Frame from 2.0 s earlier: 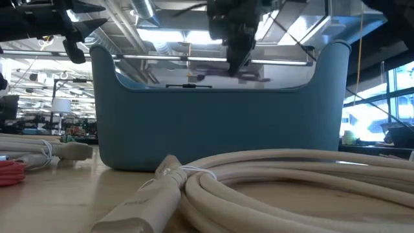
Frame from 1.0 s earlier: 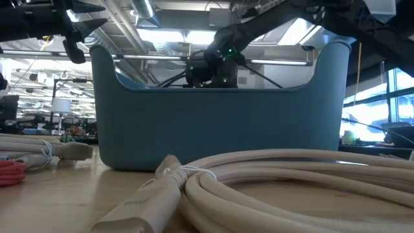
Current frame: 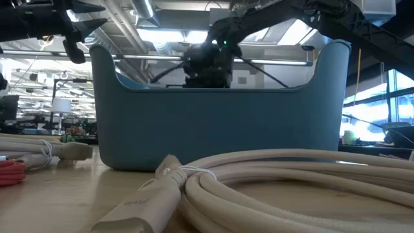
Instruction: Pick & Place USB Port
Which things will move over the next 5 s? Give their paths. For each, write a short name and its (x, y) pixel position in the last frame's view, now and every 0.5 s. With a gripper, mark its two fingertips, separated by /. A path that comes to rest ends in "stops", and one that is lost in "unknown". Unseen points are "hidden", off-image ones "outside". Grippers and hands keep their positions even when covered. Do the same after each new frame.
pinkish-red coiled cable: hidden hidden hidden hidden hidden hidden hidden hidden (384, 122) (348, 32) (243, 60)
robot's right gripper: (210, 124)/(213, 129) (232, 65)/(234, 74) (299, 12)/(304, 22) (405, 40)/outside outside outside outside outside outside (345, 42)/(345, 42) (249, 65)/(249, 65)

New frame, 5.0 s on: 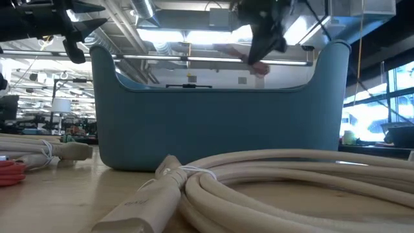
pinkish-red coiled cable: (243, 60) (234, 80) hidden hidden hidden hidden hidden hidden hidden hidden hidden
robot's left gripper: (107, 19)/(106, 10) (107, 19)/(106, 10) (107, 19)/(106, 10) (107, 19)/(106, 10) (107, 19)/(106, 10) (107, 19)/(106, 10) (107, 19)/(106, 9) (107, 17)/(106, 8) (108, 17)/(106, 7) (110, 41)/(109, 33) (100, 68)/(94, 65)
robot's right gripper: (249, 65)/(249, 65) (238, 90)/(238, 90) (234, 108)/(234, 108) (226, 129)/(226, 129) (227, 146)/(227, 146) (221, 114)/(223, 118) (249, 30)/(252, 36) outside (308, 11)/(312, 19) (320, 18)/(323, 30) (319, 21)/(322, 34)

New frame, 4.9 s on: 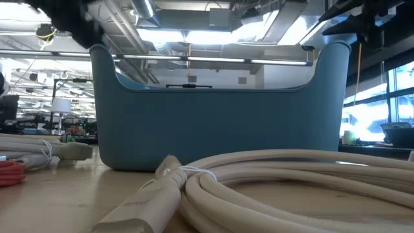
green coiled cable: (70, 140) (70, 140) (70, 140) (70, 140) (70, 140) (70, 140) (70, 140) (72, 143) (71, 145) (114, 84) hidden
robot's left gripper: (107, 53)/(102, 49) (77, 107)/(61, 106) (82, 126)/(64, 124) (53, 145)/(38, 144) (68, 146)/(55, 146) (90, 140)/(78, 141) (86, 141)/(73, 141) (78, 155)/(64, 155) (71, 153)/(69, 154) (96, 93)/(95, 93) (191, 68)/(190, 68)
robot's right gripper: (320, 22)/(323, 35) (320, 20)/(322, 33) (320, 20)/(322, 33) (320, 20)/(322, 33) (319, 19)/(322, 32) (319, 18)/(321, 31) (319, 18)/(322, 31) (319, 18)/(322, 31) (319, 18)/(322, 31) (319, 18)/(322, 31) (318, 14)/(320, 27)

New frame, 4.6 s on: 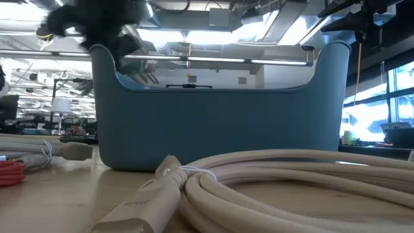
robot's left gripper: (118, 79)/(117, 79) (199, 78)/(199, 78) (218, 113)/(217, 113) (217, 143)/(217, 143) (215, 145)/(213, 145) (218, 79)/(216, 77) (170, 7)/outside outside outside outside outside
robot's right gripper: (319, 18)/(321, 31) (318, 14)/(320, 27) (318, 14)/(320, 27) (318, 14)/(320, 27) (318, 15)/(320, 28) (318, 15)/(320, 28) (318, 15)/(320, 28) (319, 15)/(320, 28) outside/(329, 17) (329, 2)/(327, 19) (329, 3)/(327, 19)

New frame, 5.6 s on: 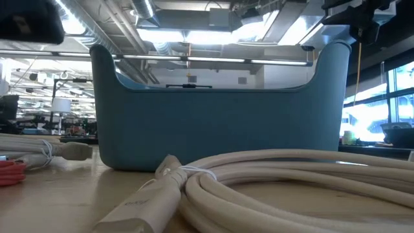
red coiled cable: (6, 173) (6, 173) (6, 173) (6, 173) (8, 173) (10, 173) (14, 174) (11, 175) (3, 167) (49, 46) (139, 16)
blue plastic bin: (220, 116) (213, 116) (206, 116) (199, 116) stops
robot's right gripper: (323, 9)/(323, 24) (323, 9)/(323, 24) (324, 5)/(324, 20) (325, 2)/(325, 18) stops

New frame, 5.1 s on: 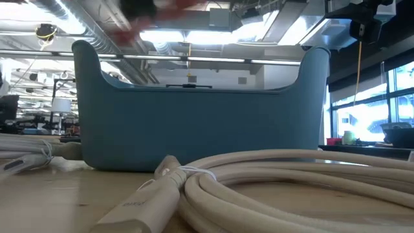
robot's left gripper: (155, 17)/(155, 17) (197, 54)/(197, 54) (196, 96)/(196, 96) (203, 127)/(203, 127) (206, 126)/(206, 126) (182, 88)/(181, 86) (145, 92)/(147, 91) (132, 118)/(135, 117) (131, 129)/(137, 129) (130, 145)/(135, 147) (121, 135)/(122, 135)
robot's right gripper: (327, 1)/(326, 17) (327, 4)/(326, 20) (333, 13)/(331, 29) (336, 16)/(335, 31) (336, 17)/(335, 32) (337, 16)/(336, 31) stops

